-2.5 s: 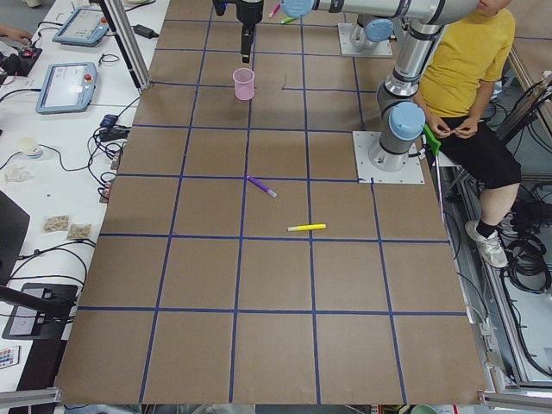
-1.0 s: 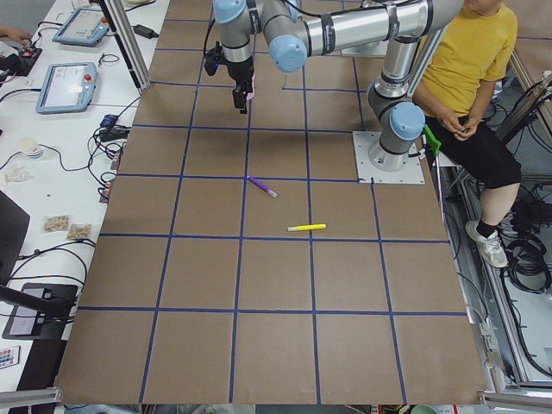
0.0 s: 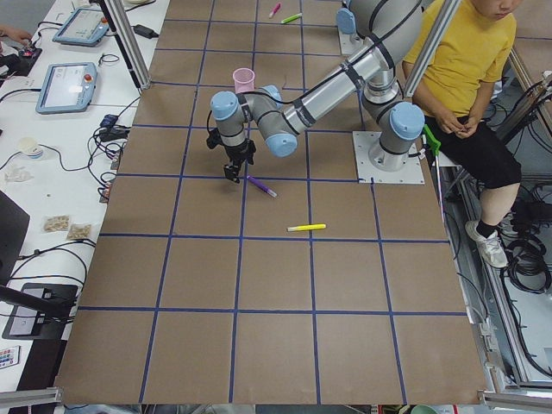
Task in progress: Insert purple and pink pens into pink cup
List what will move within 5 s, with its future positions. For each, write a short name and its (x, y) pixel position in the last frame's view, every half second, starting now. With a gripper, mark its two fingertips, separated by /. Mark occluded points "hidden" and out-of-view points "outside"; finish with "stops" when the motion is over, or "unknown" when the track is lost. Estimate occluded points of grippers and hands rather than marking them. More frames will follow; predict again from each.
purple pen: (261, 186) (261, 186) (261, 186) (259, 188) (257, 189) (255, 183) (253, 176) (252, 172) (251, 170) stops
pink pen: (275, 10) (275, 10) (275, 10) (275, 10) (275, 10) (276, 10) (276, 10) hidden hidden (255, 0) (254, 16)
robot's left gripper: (239, 182)/(251, 164) (241, 185)/(254, 169) (239, 187)/(254, 173) (245, 184)/(249, 181) (242, 182)/(245, 180) (238, 175)/(241, 172) (238, 169)/(241, 167) (237, 166)/(240, 164) (237, 164)/(239, 161) stops
robot's right gripper: outside outside (282, 2)/(267, 1) (281, 8)/(267, 6) (280, 10)/(269, 9) (278, 11)/(272, 10) (277, 12)/(274, 11) (276, 4)/(273, 4) outside outside (257, 6)/(253, 5)

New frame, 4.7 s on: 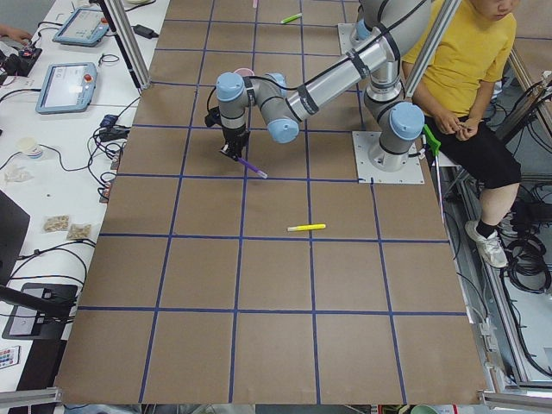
purple pen: (251, 167) (251, 166) (251, 165) (251, 164) (250, 160) (243, 136) (237, 110) (231, 77) (232, 73) (234, 70) (235, 67)
pink pen: (255, 0) (253, 25) (250, 51) (247, 68) (246, 75) (244, 78) stops
robot's left gripper: (236, 161)/(239, 158) (236, 159)/(239, 156) (236, 158)/(239, 156) (236, 158)/(239, 155) (236, 156)/(238, 154) (232, 149)/(235, 146) (223, 104)/(226, 101) (217, 65)/(219, 62) (213, 55)/(214, 51) (212, 57)/(214, 54) (220, 57)/(221, 54)
robot's right gripper: outside (255, 18)/(251, 17) (253, 46)/(250, 46) (249, 56)/(246, 56) (249, 63)/(244, 63) (251, 58)/(234, 57) (245, 28)/(225, 22) outside outside outside outside

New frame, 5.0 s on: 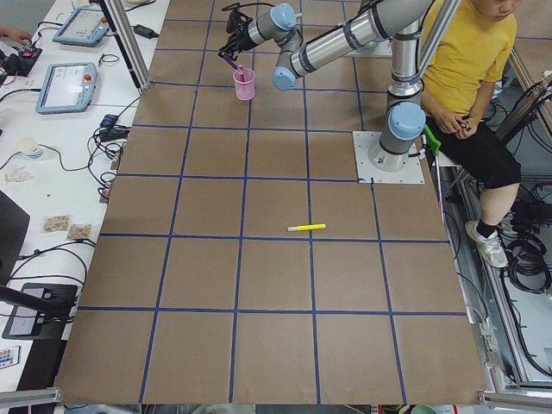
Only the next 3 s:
purple pen: (235, 66) (239, 73) (243, 79) stops
robot's left gripper: (219, 57)/(220, 54) (224, 64)/(225, 61) (227, 69)/(229, 61) (226, 67)/(230, 49) (228, 57)/(230, 38) (244, 65)/(248, 47) (252, 65)/(257, 48)

